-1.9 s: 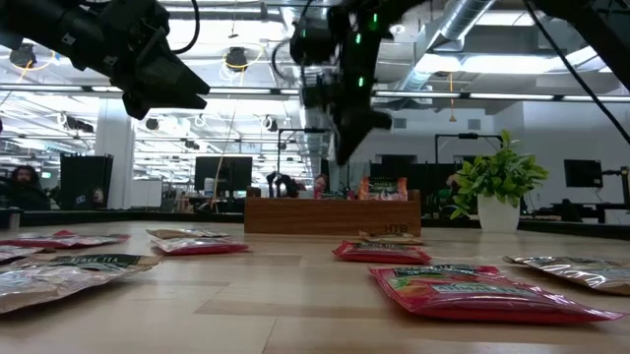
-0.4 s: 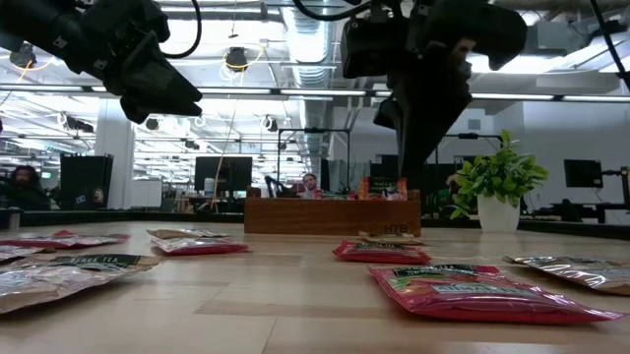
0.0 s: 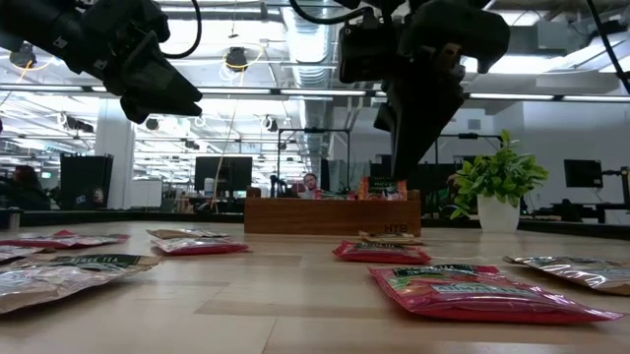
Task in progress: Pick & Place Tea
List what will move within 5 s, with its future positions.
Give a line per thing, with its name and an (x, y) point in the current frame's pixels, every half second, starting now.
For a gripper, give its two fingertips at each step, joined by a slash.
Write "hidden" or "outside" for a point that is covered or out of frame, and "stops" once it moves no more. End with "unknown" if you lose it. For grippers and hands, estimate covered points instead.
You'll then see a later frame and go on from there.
red tea packet: (382, 253) (382, 253) (382, 253) (384, 241) (386, 230) (383, 213) (357, 170) (335, 139) (334, 154) (333, 169) (333, 175)
robot's right gripper: (399, 178)/(398, 179) (397, 173)/(389, 182) (386, 224)/(381, 227) (390, 250)/(387, 251) (391, 251)/(391, 251) (379, 155)/(379, 155) (347, 106)/(347, 106) (343, 123)/(343, 123) (337, 153)/(337, 153) stops

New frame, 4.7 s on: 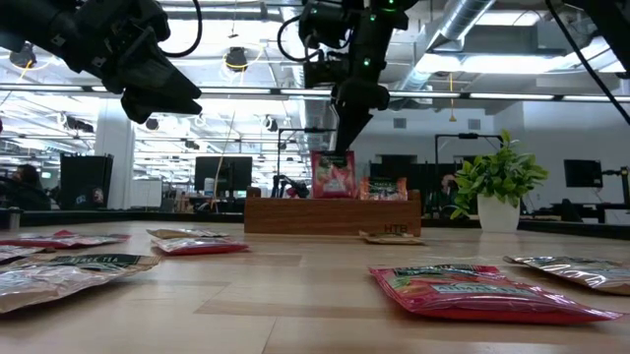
red tea packet: (333, 175) (333, 176) (333, 176) (333, 176) (334, 213) stops
red tea packet: (474, 294) (474, 294) (474, 294) (474, 294) (474, 294) (474, 294) (474, 294) (474, 294) (473, 292) (472, 290) (463, 275)
robot's right gripper: (338, 154)/(338, 154) (338, 155)/(338, 155) (338, 155)/(338, 155) (338, 155)/(338, 155) (338, 155)/(336, 155) (377, 124)/(372, 129) (407, 109)/(391, 119) (452, 215)/(433, 219) (434, 236)/(418, 238) (456, 297)/(440, 293) (430, 289)/(430, 289)

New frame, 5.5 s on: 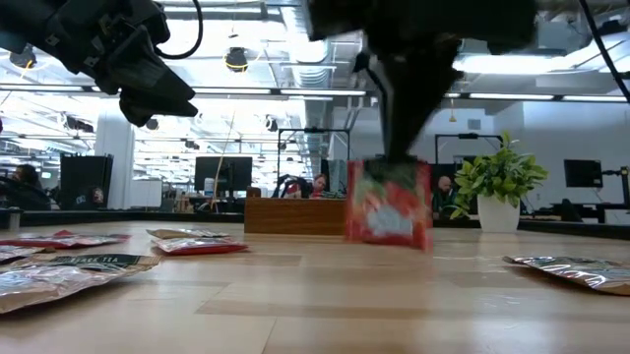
red tea packet: (389, 205) (339, 153) (341, 167) (330, 170) (332, 182) (334, 192) (334, 213) stops
robot's left gripper: (199, 108)/(196, 93) (200, 107)/(196, 93) (201, 108)/(198, 94) (202, 109)/(200, 95) (202, 108)/(200, 95) (202, 108)/(200, 95) (202, 108)/(201, 94) (199, 112)/(203, 91) (203, 103)/(206, 80) (240, 48)/(242, 24) (256, 121)/(265, 107)
robot's right gripper: (390, 161)/(390, 161) (343, 128)/(343, 128) (343, 143)/(343, 143) (333, 147)/(333, 147) (337, 170)/(337, 170) (335, 170)/(335, 170) (340, 171)/(336, 168) (381, 96)/(376, 98) (462, 28)/(459, 34) (522, 41)/(520, 52) (549, 14)/(541, 31)

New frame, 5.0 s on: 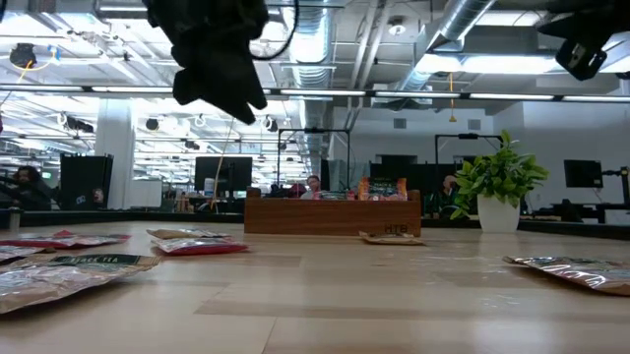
robot's left gripper: (256, 121)/(265, 107) (217, 165)/(232, 152) (209, 180)/(222, 170) (199, 182)/(211, 171) (191, 202)/(207, 195) (185, 235)/(204, 234) (184, 239)/(202, 240) (188, 210)/(204, 211) (179, 242)/(191, 248) (181, 245)/(188, 247) (180, 243)/(180, 243)
robot's right gripper: (549, 14)/(541, 31) (552, 25)/(543, 41) outside/(546, 1) (546, 16)/(534, 31) (542, 33)/(531, 48) (538, 37)/(528, 51) stops

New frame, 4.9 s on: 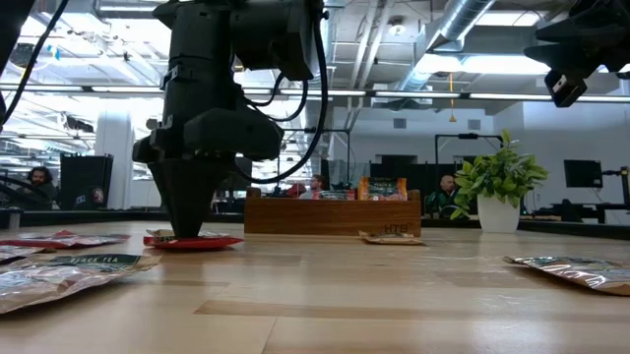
red tea packet: (192, 242) (233, 181) (315, 107) (355, 91) (375, 80) (375, 79) (374, 78) (373, 79) (374, 80) (364, 90) (348, 114)
robot's left gripper: (184, 246)/(184, 246) (221, 157)/(221, 157) (301, 86)/(301, 86) (354, 69)/(354, 69) (363, 63)/(363, 63) (363, 60)/(363, 60) (362, 60)/(362, 60) (362, 60)/(362, 60) (363, 60)/(363, 60) (345, 58)/(352, 61) (251, 60)/(258, 66)
robot's right gripper: (536, 39)/(526, 53) (536, 39)/(526, 53) (534, 21)/(525, 38) (509, 5)/(502, 22) (445, 14)/(440, 41) (393, 22)/(391, 50) (371, 33)/(370, 59) (374, 50)/(373, 61) (374, 57)/(374, 57) (372, 62)/(372, 62) (337, 104)/(337, 104)

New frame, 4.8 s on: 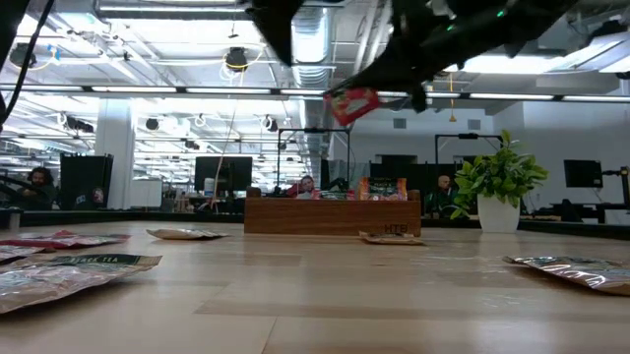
red tea packet: (351, 103) (343, 130) (334, 157) (329, 165) (329, 166) (330, 168) (329, 176) (328, 183) (328, 187) (329, 189) (332, 209)
robot's left gripper: (282, 60)/(289, 66) (218, 64)/(226, 71) (182, 75)/(190, 83) (184, 83)/(191, 92) stops
robot's right gripper: (353, 84)/(353, 84) (328, 130)/(328, 130) (330, 140)/(330, 140) (330, 144)/(330, 144) (331, 145)/(331, 145) (332, 144)/(332, 144) (328, 139)/(328, 139) (327, 155)/(327, 155) (333, 166)/(333, 166) (333, 166)/(333, 166) (329, 166)/(337, 170)

